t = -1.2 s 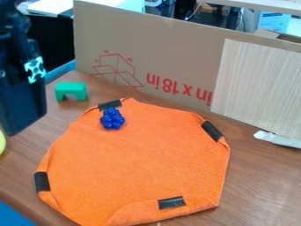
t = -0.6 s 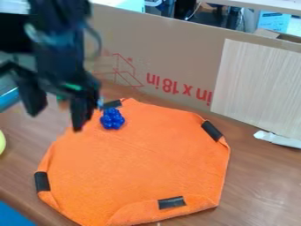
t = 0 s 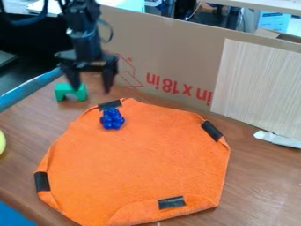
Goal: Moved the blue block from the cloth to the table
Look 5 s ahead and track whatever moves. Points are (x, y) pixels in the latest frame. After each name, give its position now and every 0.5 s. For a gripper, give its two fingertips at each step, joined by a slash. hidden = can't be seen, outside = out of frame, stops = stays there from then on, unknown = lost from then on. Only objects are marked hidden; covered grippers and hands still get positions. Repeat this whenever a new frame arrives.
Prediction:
blue bumpy toy block: (112, 119) (112, 119) (112, 119) (112, 119) (112, 119) (103, 112) (94, 105) (52, 97) (19, 101) (16, 113) (17, 118)
black robot gripper: (76, 90)/(107, 92) (100, 83)/(129, 82) (102, 103)/(130, 105) (100, 111)/(127, 114) (93, 116)/(122, 119) (88, 110)/(109, 110) (83, 104)/(95, 102) (40, 96)/(52, 94) (8, 100)/(19, 98) (2, 108)/(19, 105) (0, 111)/(23, 107)

